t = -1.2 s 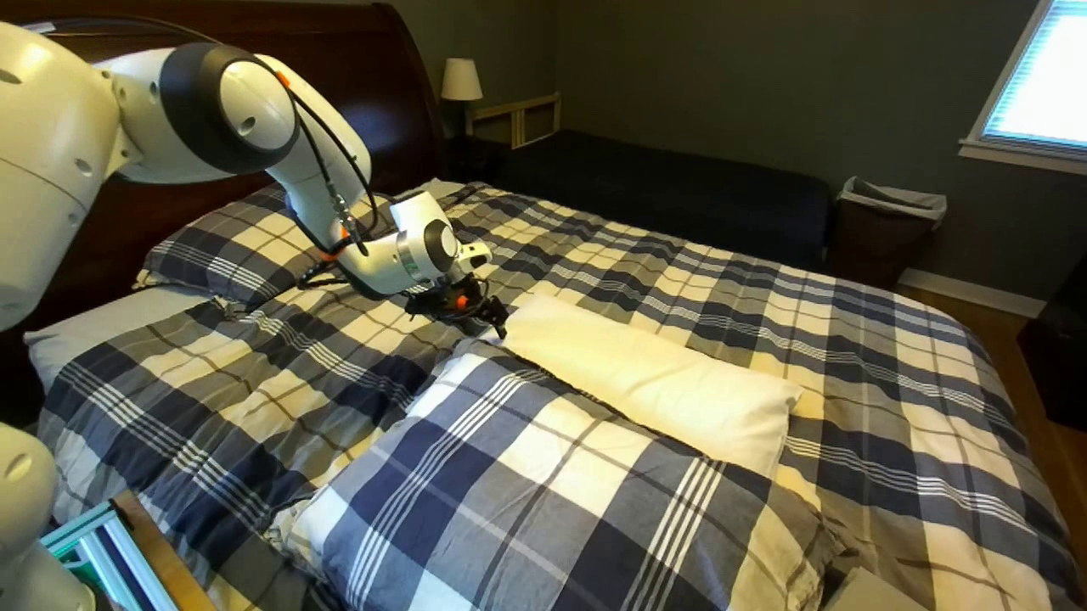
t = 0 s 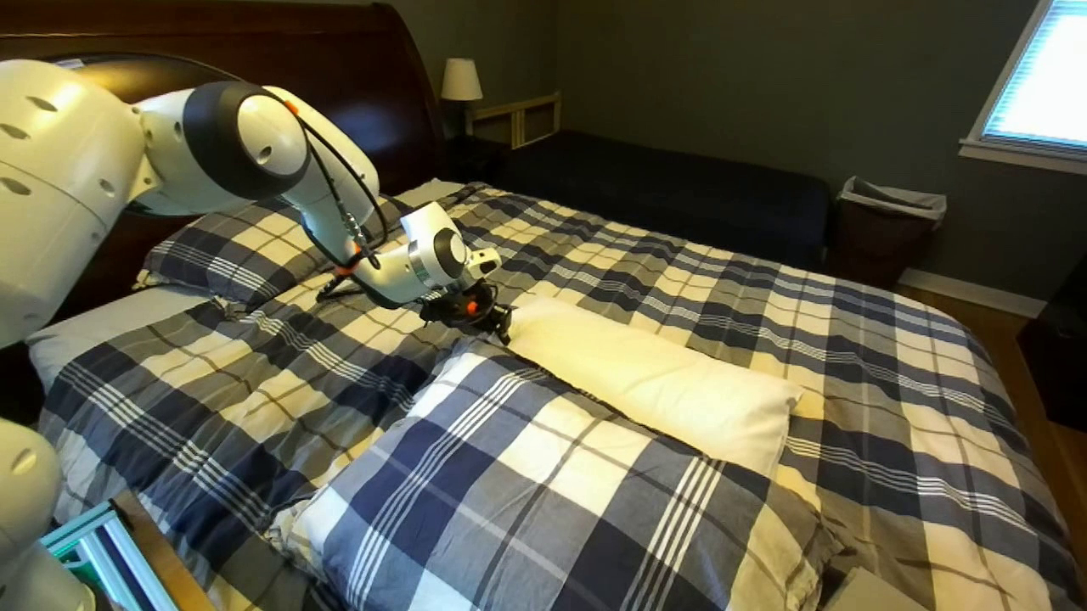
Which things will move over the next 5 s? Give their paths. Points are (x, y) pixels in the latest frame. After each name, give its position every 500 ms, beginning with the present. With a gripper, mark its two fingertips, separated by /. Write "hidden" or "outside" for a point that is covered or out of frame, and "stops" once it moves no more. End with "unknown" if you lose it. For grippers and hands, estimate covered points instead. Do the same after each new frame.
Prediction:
white pillow: (639, 382) (642, 378) (643, 368) (651, 353) (670, 333) (683, 317) (664, 300) (633, 296) (623, 298) (630, 296) (641, 260)
gripper: (508, 341)/(503, 341) (524, 318)/(520, 317) (564, 282)/(560, 280) (616, 255)/(612, 254) (672, 217)/(666, 216) (691, 178)/(684, 179) (670, 155)/(663, 157) (635, 143)/(627, 145) (632, 147)/(625, 149) (640, 143)/(632, 147) (651, 76)/(643, 82)

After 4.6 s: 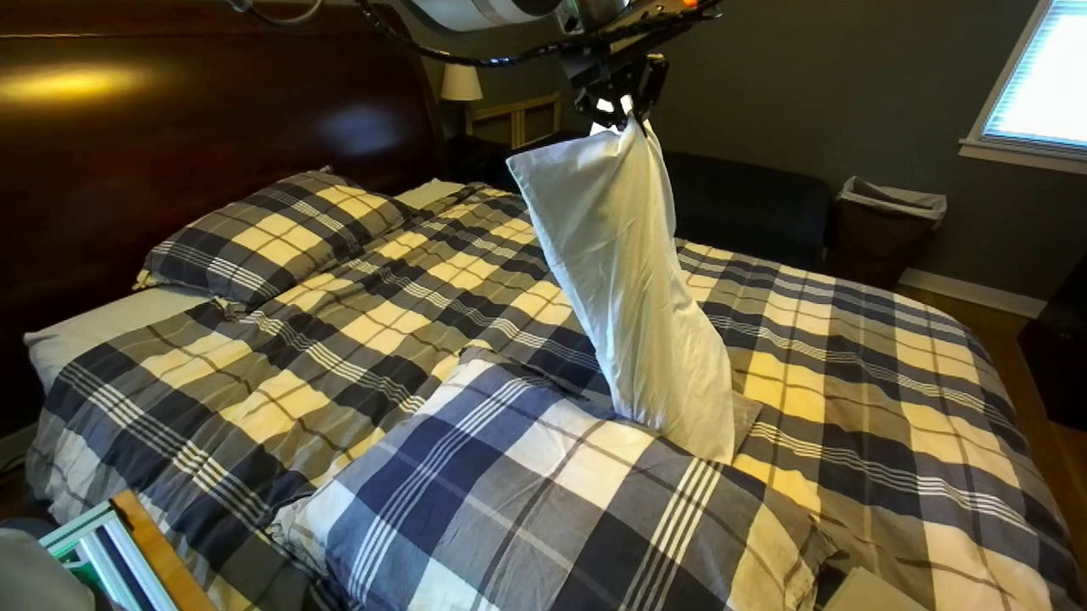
white pillow: (632, 295) (644, 251) (657, 215) (678, 234) (699, 253) (721, 274) (727, 287) (679, 315) (620, 361) (586, 426) (547, 476)
gripper: (645, 136)/(637, 140) (651, 62)/(643, 68) (685, 4)/(677, 13) outside outside outside outside (755, 15)/(742, 30) (672, 91)/(661, 101) (607, 127)/(582, 143) (619, 92)/(552, 132)

